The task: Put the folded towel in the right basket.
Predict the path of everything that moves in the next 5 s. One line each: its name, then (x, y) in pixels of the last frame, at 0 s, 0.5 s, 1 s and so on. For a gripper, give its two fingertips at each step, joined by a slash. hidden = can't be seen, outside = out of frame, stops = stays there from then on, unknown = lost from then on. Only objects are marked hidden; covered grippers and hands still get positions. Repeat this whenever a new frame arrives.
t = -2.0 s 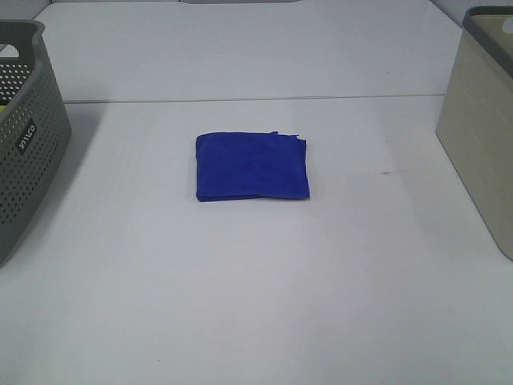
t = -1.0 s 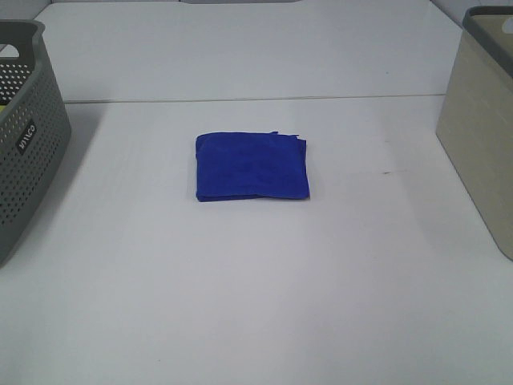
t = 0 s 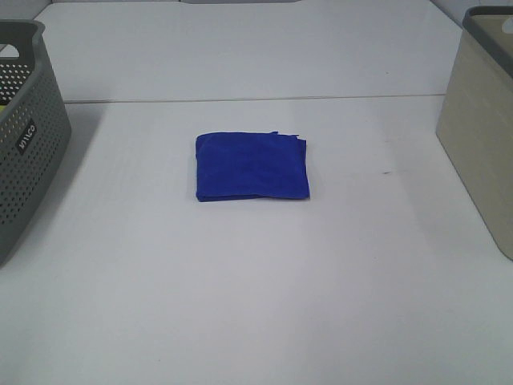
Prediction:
folded blue towel: (252, 166) (252, 166) (252, 166) (252, 166) (252, 166) (252, 166) (252, 166) (252, 166) (252, 166) (252, 166) (237, 167)
black robot gripper: outside outside outside outside outside outside (358, 78)/(429, 99) (309, 118)/(368, 142) (290, 142)/(341, 166) (278, 148)/(325, 171) (255, 165)/(273, 172)

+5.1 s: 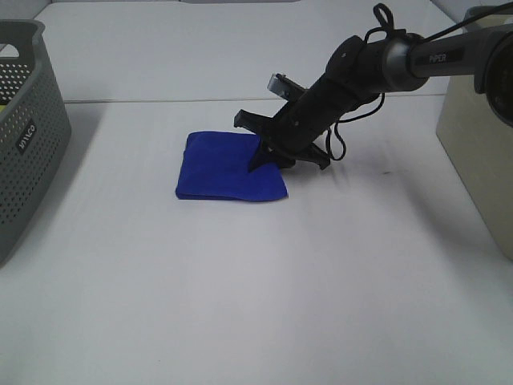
folded blue towel: (232, 167) (320, 91) (450, 10) hidden hidden hidden hidden hidden hidden hidden hidden
black robot gripper: (248, 170)/(256, 172) (312, 78)/(319, 81) outside outside outside outside outside outside outside outside outside

